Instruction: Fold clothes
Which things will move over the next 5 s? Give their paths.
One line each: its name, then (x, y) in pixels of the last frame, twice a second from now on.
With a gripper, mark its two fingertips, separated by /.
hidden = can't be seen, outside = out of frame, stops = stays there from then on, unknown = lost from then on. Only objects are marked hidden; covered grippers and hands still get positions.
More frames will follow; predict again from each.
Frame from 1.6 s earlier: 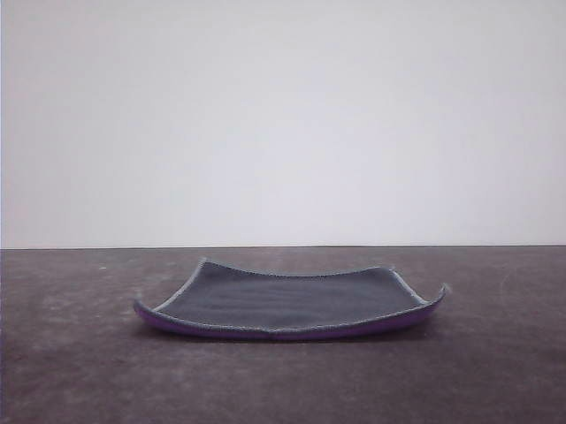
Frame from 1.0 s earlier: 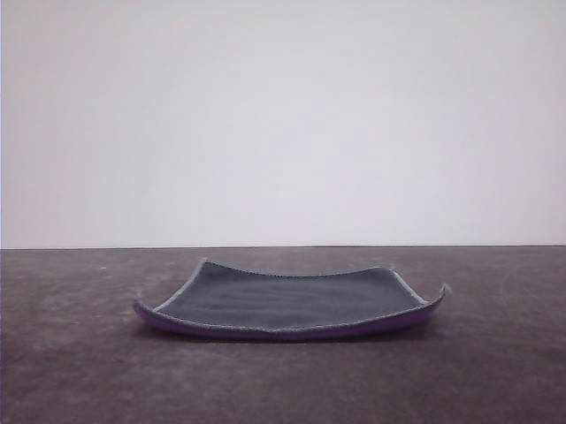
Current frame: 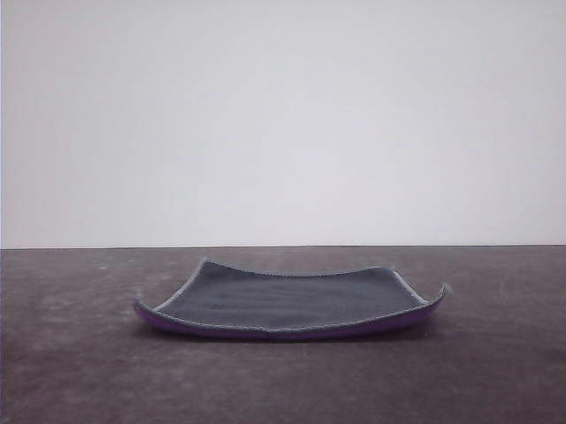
robot's left gripper: outside outside (31, 82)/(32, 82) (77, 177)/(77, 177) (72, 185)/(102, 167) (86, 181)/(113, 163) (165, 230)/(188, 211) (199, 270)/(221, 253) (212, 275)/(233, 258) (216, 273)/(235, 258) (225, 266)/(226, 266)
robot's right gripper: outside outside (534, 70)/(534, 70) (504, 169)/(504, 169) (486, 161)/(516, 176) (480, 160)/(510, 175) (421, 213)/(445, 232) (382, 249)/(404, 268) (367, 257)/(388, 275) (365, 259)/(385, 277) (373, 278)/(373, 278)

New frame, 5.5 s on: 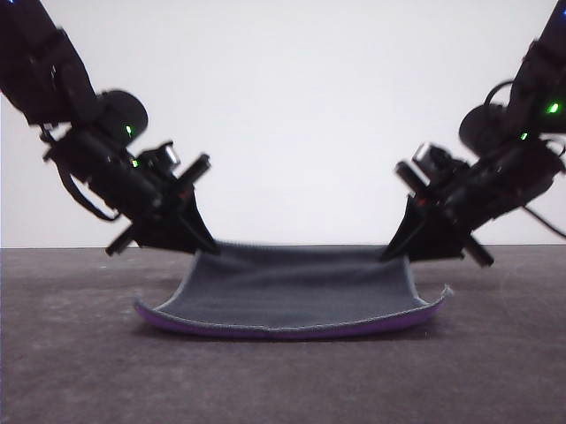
purple and grey cloth: (293, 293) (294, 284) (298, 292) (299, 293) (298, 292) (298, 292) (299, 293) (296, 314) stops
robot's left gripper: (219, 254)/(219, 254) (205, 239)/(205, 239) (206, 252)/(206, 252) (201, 254)/(203, 252) (192, 263)/(216, 228) (197, 244)/(218, 202) (172, 218)/(190, 171) (130, 163)/(150, 122) (72, 191)/(103, 161) (52, 197)/(85, 169) (52, 197)/(85, 169)
robot's right gripper: (382, 262)/(382, 262) (383, 230)/(383, 230) (387, 238)/(387, 238) (392, 237)/(395, 244) (381, 204)/(399, 247) (378, 178)/(395, 232) (395, 161)/(412, 227) (438, 56)/(450, 127) (519, 151)/(564, 189) (509, 196)/(557, 231) (429, 248)/(474, 291)

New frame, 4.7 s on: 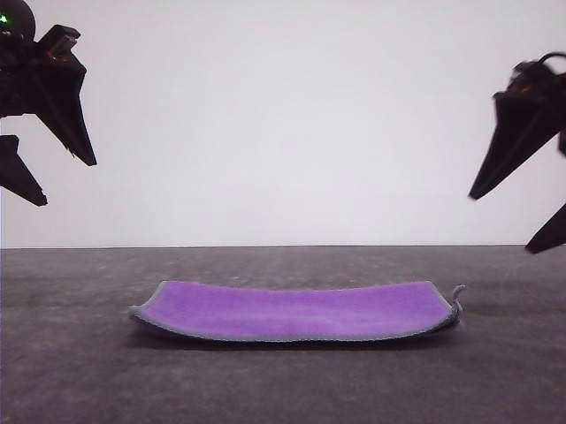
purple and grey cloth: (296, 314) (294, 313) (292, 312) (277, 307) (253, 300) (229, 293) (212, 298) (207, 303) stops
robot's left gripper: (52, 197)/(85, 169) (52, 197)/(85, 169) (52, 197)/(85, 169) (52, 197)/(85, 169) (52, 197)/(85, 169) (52, 197)/(85, 169) (52, 197)/(85, 169) (52, 197)/(85, 169) (53, 197)/(86, 169) (65, 184)/(66, 183) (66, 184)/(67, 183)
robot's right gripper: (476, 204)/(521, 245) (411, 272)/(456, 315) (397, 294)/(402, 299) (361, 273)/(362, 273) (221, 255)/(221, 256) (173, 241)/(173, 242) (159, 218)/(181, 255) (265, 170)/(290, 202) (518, 113)/(554, 124) (544, 119)/(545, 119) (544, 119)/(545, 119)

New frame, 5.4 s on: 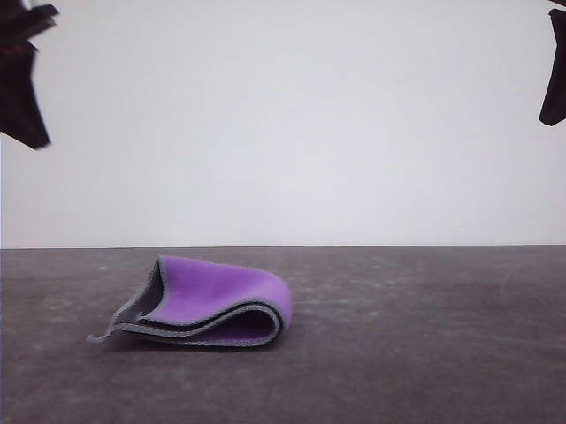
robot's left gripper: (44, 147)/(45, 146) outside outside stops
robot's right gripper: (544, 119)/(545, 119) (544, 119)/(545, 119) (544, 119)/(545, 119) (544, 119)/(545, 119) (543, 117)/(544, 118) outside outside outside outside stops

